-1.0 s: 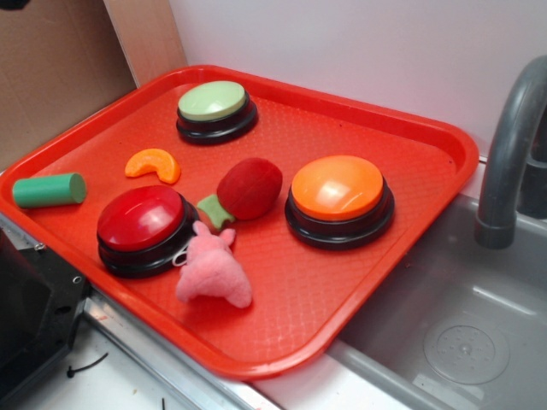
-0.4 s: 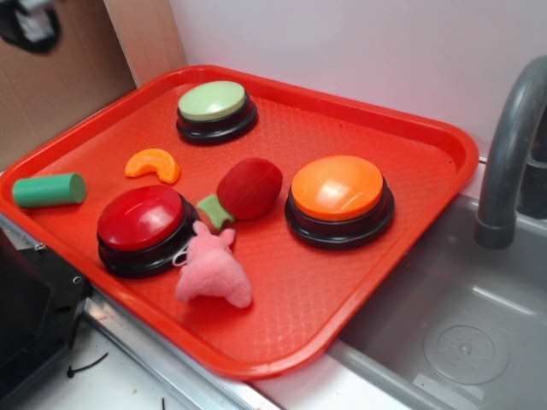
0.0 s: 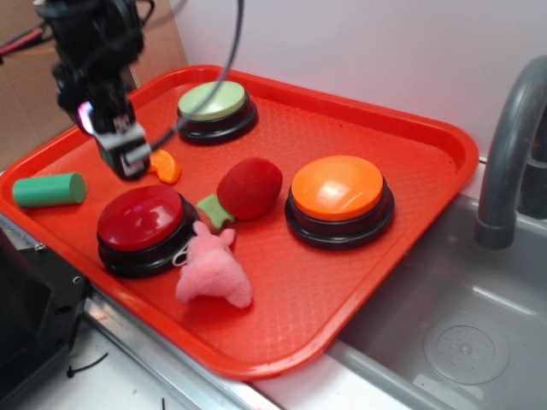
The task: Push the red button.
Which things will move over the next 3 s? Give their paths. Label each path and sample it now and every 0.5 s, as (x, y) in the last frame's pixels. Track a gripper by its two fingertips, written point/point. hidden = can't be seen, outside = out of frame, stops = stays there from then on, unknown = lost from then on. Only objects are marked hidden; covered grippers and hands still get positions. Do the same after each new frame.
robot's right gripper: (105, 151)/(137, 183) (147, 204)/(174, 247) (150, 208)/(175, 249) (136, 179)/(159, 218) (120, 151)/(145, 190) (105, 141)/(131, 178) (91, 124)/(119, 161)

